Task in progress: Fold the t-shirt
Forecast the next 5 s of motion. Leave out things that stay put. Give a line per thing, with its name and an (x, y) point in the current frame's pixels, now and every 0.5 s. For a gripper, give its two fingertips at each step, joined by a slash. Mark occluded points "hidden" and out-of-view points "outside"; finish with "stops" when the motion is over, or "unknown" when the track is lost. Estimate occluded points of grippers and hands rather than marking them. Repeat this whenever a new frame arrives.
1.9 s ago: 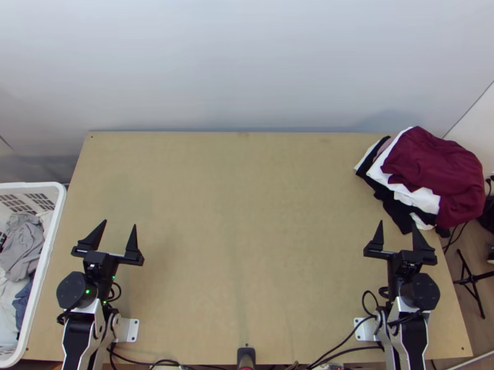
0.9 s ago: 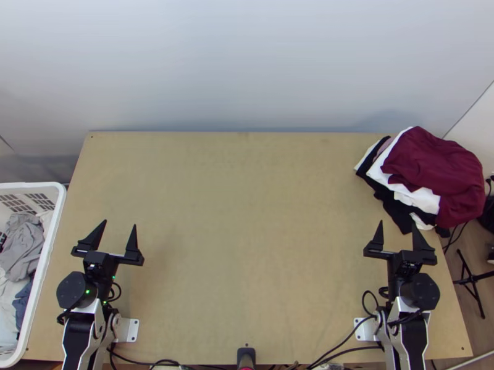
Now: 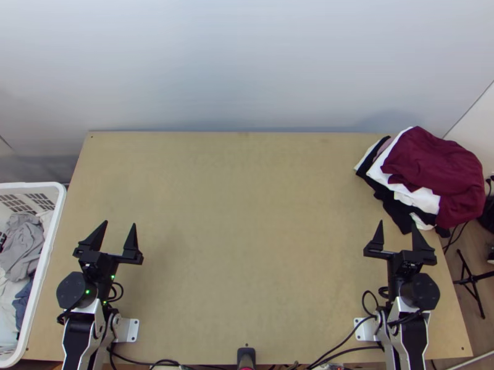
robot's left gripper: (112, 223)/(141, 227) (112, 223)/(140, 226) (113, 223)/(140, 226) (113, 224)/(139, 225) (98, 219)/(127, 220) (31, 216)/(70, 206) (9, 224)/(48, 210) outside/(26, 206) (3, 238)/(31, 223) outside/(12, 230) outside/(2, 239)
robot's right gripper: (379, 220)/(413, 224) (379, 220)/(413, 224) (370, 220)/(404, 222) (361, 222)/(395, 219) (369, 216)/(405, 214) (380, 189)/(419, 188) (367, 176)/(405, 172) (367, 176)/(405, 171) (379, 170)/(418, 169) (388, 167)/(428, 166) (382, 165)/(420, 162)

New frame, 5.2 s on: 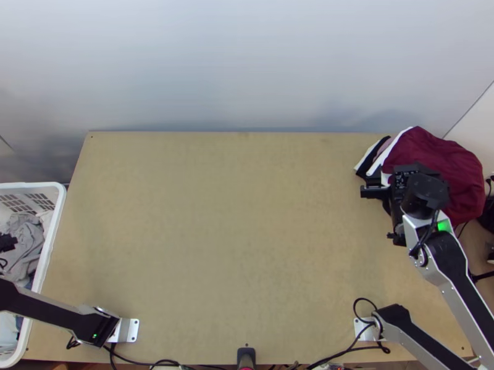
light gray t-shirt: (21, 246) (21, 246) (21, 246) (21, 246) (22, 245) (21, 243) (16, 235) (33, 217) (87, 196) (144, 182) (201, 193)
robot's left gripper: outside/(5, 242) outside/(19, 251) (8, 261)/(33, 256) (11, 263)/(35, 257) (26, 260)/(32, 258) (29, 260)/(29, 260) (15, 235)/(15, 235) outside (51, 105)/(51, 105) (190, 115)/(190, 115) (282, 162)/(291, 174)
robot's right gripper: (377, 163)/(414, 160) (367, 165)/(402, 160) (365, 166)/(399, 160) (366, 165)/(400, 160) (368, 165)/(403, 160) (369, 165)/(403, 160) (372, 159)/(408, 155) (375, 160)/(412, 156) (389, 171)/(426, 169) (406, 190)/(444, 191) (420, 204)/(459, 209)

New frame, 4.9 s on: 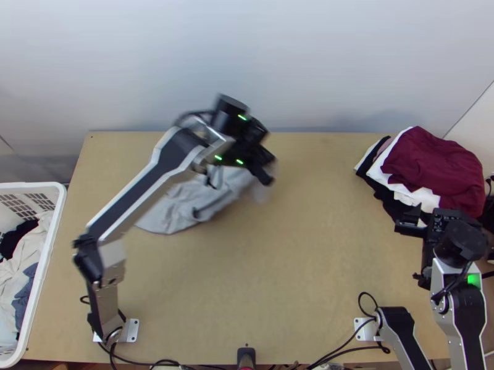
robot's left gripper: (275, 158)/(276, 159) (287, 169)/(304, 192) (211, 153)/(230, 171) (153, 162)/(173, 175) (143, 159)/(162, 170) (143, 156)/(162, 167) (144, 161)/(163, 173) (144, 164)/(162, 175) (148, 170)/(166, 181) (147, 176)/(165, 188) (149, 181)/(162, 190)
robot's right gripper: (418, 201)/(457, 206) (415, 209)/(454, 213) (381, 209)/(413, 204) (341, 205)/(367, 192) (318, 193)/(341, 182) (297, 196)/(317, 189) (286, 203)/(303, 198) (284, 204)/(298, 200) (287, 201)/(290, 200) stops

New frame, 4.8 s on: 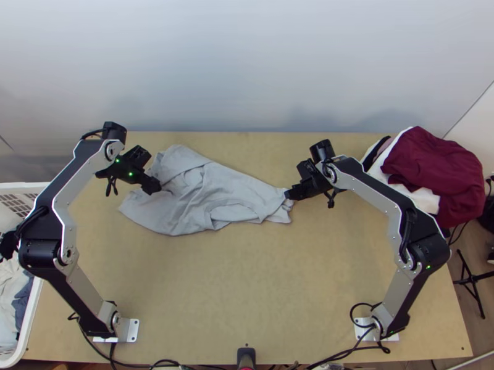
light gray t-shirt: (202, 195) (202, 195) (202, 195) (201, 177) (203, 183) (218, 207) (240, 229) (248, 239) stops
robot's left gripper: (147, 181)/(162, 191) (153, 181)/(162, 187) (163, 184)/(163, 185) (138, 150)/(138, 150) (107, 140)/(107, 140) (158, 214)/(158, 214) (204, 269)/(205, 299) (174, 203)/(185, 216) (164, 207)/(176, 217) (175, 208)/(187, 217) (182, 212)/(188, 218)
robot's right gripper: (287, 198)/(288, 198) (288, 198)/(288, 198) (288, 198)/(288, 198) (292, 179)/(292, 179) (302, 169)/(303, 169) (331, 185)/(332, 185) (351, 193)/(351, 193) (338, 199)/(339, 199) (328, 200)/(328, 200) stops

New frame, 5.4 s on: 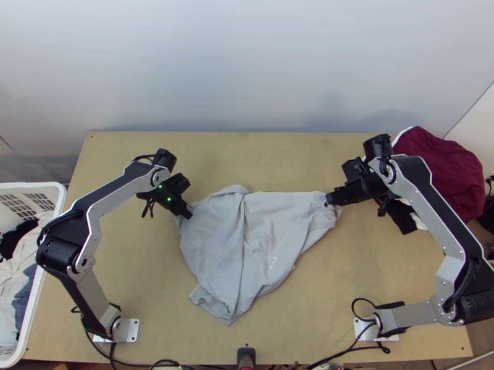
light gray t-shirt: (247, 239) (228, 214) (207, 188) (207, 195) (221, 219) (216, 224) stops
robot's left gripper: (186, 218)/(186, 218) (153, 175)/(153, 175) (68, 132)/(68, 132) (73, 171)/(73, 171) (137, 229)/(139, 230) (135, 202)/(148, 214) (188, 181)/(201, 196) (215, 178)/(227, 193) (210, 173)/(221, 187) (211, 180)/(220, 193) (213, 186)/(215, 190)
robot's right gripper: (326, 202)/(326, 202) (325, 185)/(326, 185) (335, 147)/(336, 147) (334, 167)/(335, 167) (328, 213)/(328, 213) (329, 224)/(330, 224) (320, 217)/(320, 217) stops

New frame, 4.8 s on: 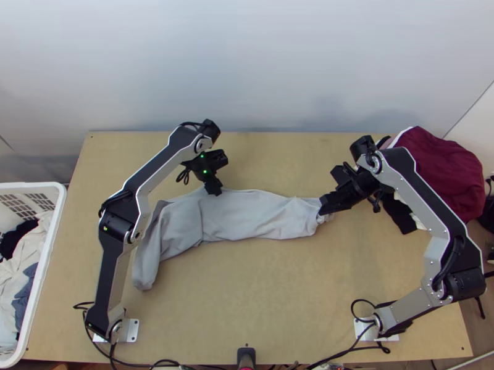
light gray t-shirt: (215, 224) (215, 223) (216, 205) (222, 170) (233, 170) (239, 220) (242, 241) stops
robot's left gripper: (211, 185)/(218, 195) (211, 182)/(211, 182) (185, 144)/(185, 144) (143, 116)/(143, 116) (103, 118)/(103, 118) (156, 223)/(158, 225) (176, 249)/(183, 258) (188, 230)/(200, 246) (206, 230)/(216, 248) (207, 240)/(208, 241) (163, 239)/(163, 239)
robot's right gripper: (318, 215)/(318, 215) (319, 215)/(320, 215) (328, 184)/(329, 184) (345, 150)/(345, 149) (394, 114)/(394, 114) (355, 191)/(356, 191) (343, 223)/(343, 223) (340, 222)/(340, 222) (339, 221)/(339, 220) (339, 221)/(339, 221) (339, 225)/(339, 225)

